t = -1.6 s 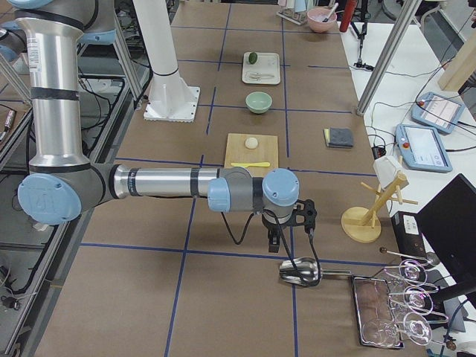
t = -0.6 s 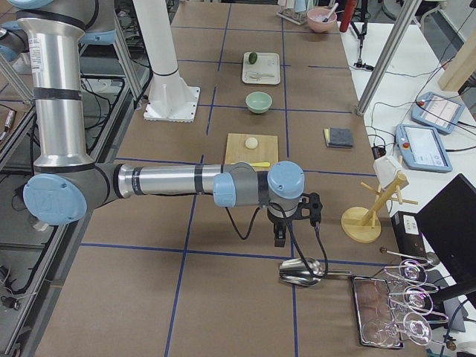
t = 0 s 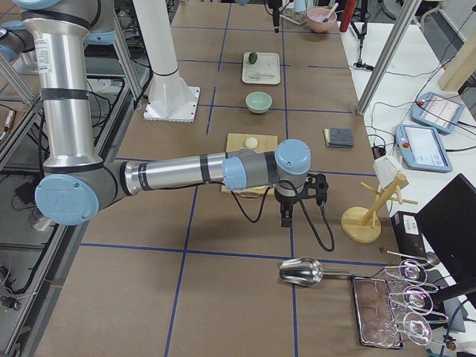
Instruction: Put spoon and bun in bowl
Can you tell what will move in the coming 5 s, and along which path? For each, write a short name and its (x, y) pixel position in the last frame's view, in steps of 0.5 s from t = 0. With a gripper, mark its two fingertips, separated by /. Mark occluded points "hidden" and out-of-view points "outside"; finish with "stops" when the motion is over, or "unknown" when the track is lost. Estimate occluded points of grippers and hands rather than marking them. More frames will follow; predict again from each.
white spoon: (260, 76) (260, 76) (260, 76) (260, 76) (260, 76) (261, 73) (262, 68) (264, 64) (266, 68) (268, 73) (271, 83)
robot's left gripper: (276, 26)/(276, 33) (271, 55)/(272, 63) (269, 66)/(269, 74) (266, 71)/(267, 78) (265, 73)/(265, 79) (265, 75)/(265, 77) (265, 68)/(265, 69) (269, 66)/(269, 67) (273, 69)/(274, 70) (275, 73)/(276, 74) (275, 83)/(276, 84)
robot's right gripper: (285, 196)/(285, 221) (286, 162)/(284, 185) (285, 146)/(283, 168) (285, 139)/(284, 160) (286, 138)/(284, 159) (285, 138)/(284, 158) (283, 135)/(282, 155) (275, 125)/(273, 142) (261, 126)/(260, 141) (253, 133)/(252, 147) (251, 135)/(250, 149)

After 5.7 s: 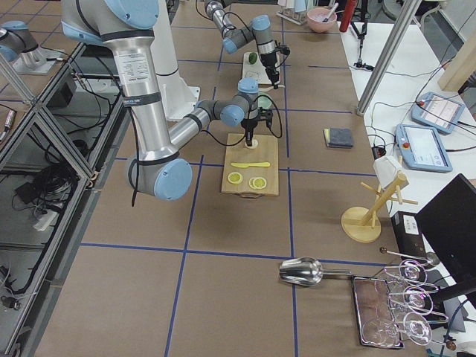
round white bun: (251, 143) (253, 138) (254, 133) (256, 125) (260, 106) (259, 104) (257, 103) stops
white spoon: (269, 89) (269, 89) (270, 89) (270, 90) (267, 100) stops
robot's left gripper: (274, 88)/(275, 89) (271, 95)/(272, 95) (271, 95)/(273, 97) (273, 82)/(279, 85) (277, 59)/(280, 66) (285, 38)/(284, 47) (288, 27)/(286, 37) (293, 16)/(290, 27) outside/(290, 8) outside/(284, 3) outside/(276, 1)
robot's right gripper: (250, 141)/(249, 146) (250, 138)/(250, 140) (252, 133)/(252, 135) (254, 124)/(254, 125) (258, 105)/(258, 106) (259, 96)/(259, 97) (261, 91)/(260, 95) (260, 84)/(259, 96) (259, 81)/(258, 94) (271, 91)/(271, 105) (285, 127)/(287, 145)

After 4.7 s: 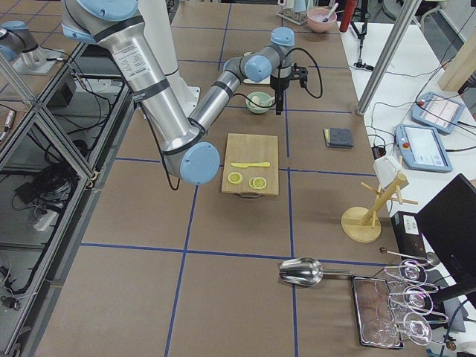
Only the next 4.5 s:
robot's left gripper: outside/(281, 3) outside/(276, 0) outside outside stops
robot's right gripper: (277, 100)/(278, 115) (286, 143)/(289, 162) (280, 196)/(285, 220) (276, 213)/(280, 240) (276, 227)/(281, 254) (275, 230)/(279, 256) (275, 228)/(279, 255) stops

